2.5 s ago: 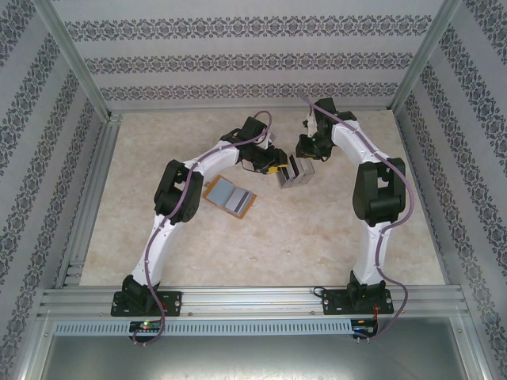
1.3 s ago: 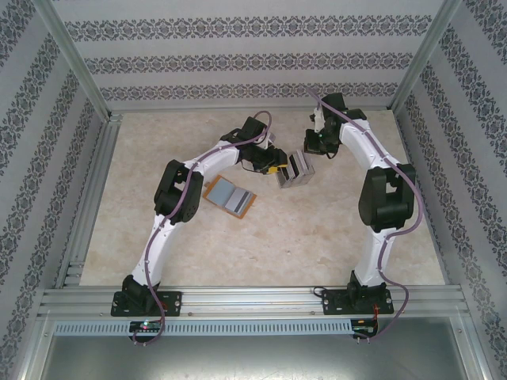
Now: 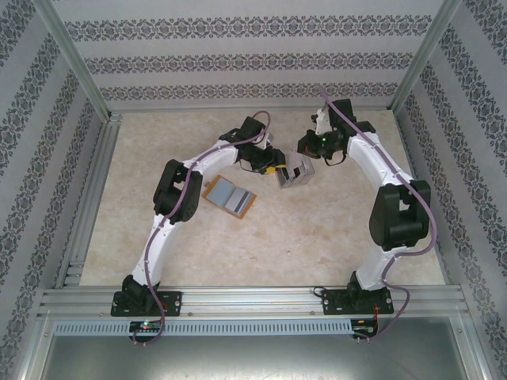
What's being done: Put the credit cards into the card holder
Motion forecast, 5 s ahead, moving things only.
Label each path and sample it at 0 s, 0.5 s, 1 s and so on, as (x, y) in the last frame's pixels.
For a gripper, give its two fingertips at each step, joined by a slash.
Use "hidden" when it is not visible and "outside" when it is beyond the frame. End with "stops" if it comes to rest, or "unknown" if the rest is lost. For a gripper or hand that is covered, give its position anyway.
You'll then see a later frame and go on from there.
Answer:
pale pink credit card: (295, 159) (268, 179) (240, 211) (242, 210) (241, 203) (233, 199) (233, 197) (233, 197) (232, 198) stops
robot's left gripper: (277, 169)/(284, 165) (261, 167)/(268, 163) (234, 173)/(242, 169) (223, 181)/(230, 177) (213, 171)/(221, 167) (206, 193)/(212, 190) (203, 200)/(208, 197) stops
robot's right gripper: (297, 151)/(299, 151) (268, 173)/(269, 173) (241, 204)/(242, 205) (244, 202)/(245, 202) (243, 196)/(244, 196) (234, 191)/(235, 191) (237, 194)/(237, 194) (237, 194)/(238, 194) (235, 192)/(236, 192) stops

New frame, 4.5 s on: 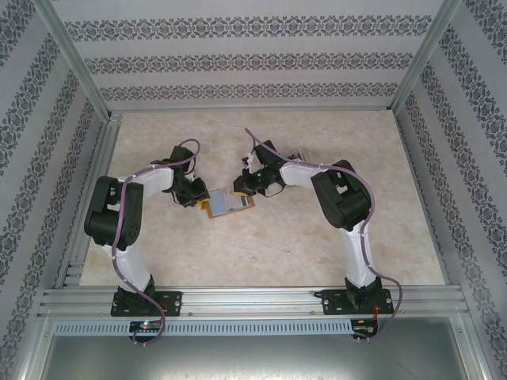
robot's right gripper: (233, 192)/(234, 193) (232, 193)/(233, 194) (233, 195)/(234, 195) (230, 195)/(231, 195) (230, 194)/(231, 194) (228, 196)/(231, 196) (233, 195)/(240, 193) (235, 196)/(237, 195) (233, 201)/(235, 200) (228, 203)/(230, 203) (224, 204)/(227, 204)

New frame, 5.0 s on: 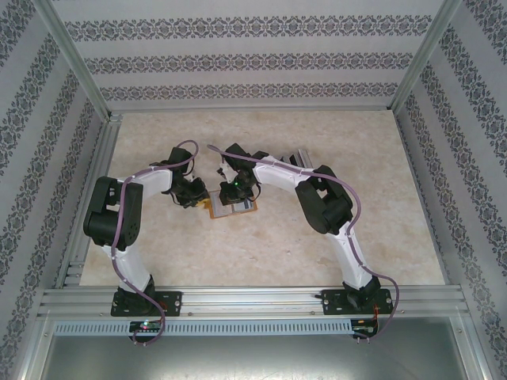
orange leather card holder: (232, 202) (232, 202) (232, 202) (232, 202) (232, 202) (233, 201) (234, 200) (237, 196) (242, 195) stops
pale pink credit card: (222, 203) (222, 203) (222, 203) (222, 203) (222, 203) (222, 203) (223, 201) (227, 196) (233, 194) stops
robot's left gripper: (205, 201)/(207, 200) (201, 191)/(211, 185) (205, 204)/(216, 199) (209, 204)/(212, 202) (198, 203)/(214, 199) (200, 205)/(216, 204) (206, 206)/(207, 206) (211, 194)/(212, 194) (219, 192)/(219, 191) (219, 191)/(220, 191) (221, 187)/(221, 187)
robot's right gripper: (224, 204)/(227, 204) (225, 204)/(227, 204) (224, 204)/(227, 204) (225, 204)/(227, 203) (225, 204)/(228, 203) (226, 203)/(228, 203) (226, 203)/(228, 203) (229, 191)/(234, 191) (228, 193)/(238, 195) stops

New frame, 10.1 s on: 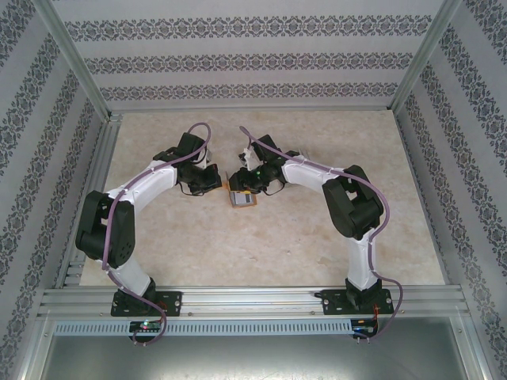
pale pink credit card: (233, 190) (234, 191) (237, 191) (240, 192) (242, 192) (240, 192) (240, 191) (242, 191) (244, 190) stops
robot's left gripper: (220, 186)/(220, 186) (220, 186)/(220, 186) (220, 186)/(220, 186) (212, 195)/(212, 195) (206, 199)/(207, 199) (195, 197)/(202, 195) (193, 172)/(200, 169) (210, 168)/(215, 164) (212, 167)/(217, 163) (235, 154)/(241, 150) (262, 159)/(269, 155)
robot's right gripper: (230, 189)/(238, 191) (231, 192)/(238, 193) (232, 192)/(237, 193) (235, 191)/(238, 192) (237, 192)/(241, 193) (248, 194)/(253, 196) (245, 187)/(250, 188) (241, 193)/(246, 194) (245, 187)/(250, 188) (275, 162)/(281, 164) (307, 154)/(314, 157)

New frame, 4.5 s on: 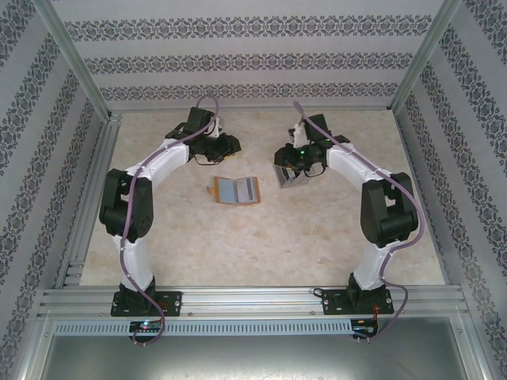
robot's left gripper: (234, 154)/(240, 150) (262, 158)/(269, 155) (277, 168)/(284, 165) (278, 172)/(285, 169) (279, 175)/(286, 171) (279, 175)/(287, 171) (279, 175)/(287, 171) (279, 175)/(287, 171) (279, 175)/(287, 171) (279, 175)/(286, 171) (281, 164)/(288, 162)
robot's right gripper: (274, 163)/(280, 165) (307, 154)/(314, 157) (305, 155)/(312, 158) (298, 157)/(306, 160) (298, 159)/(307, 161) (297, 158)/(305, 160) (298, 156)/(305, 158) (300, 156)/(304, 157) (305, 155)/(307, 156) (311, 153)/(312, 153) (317, 153)/(318, 153)

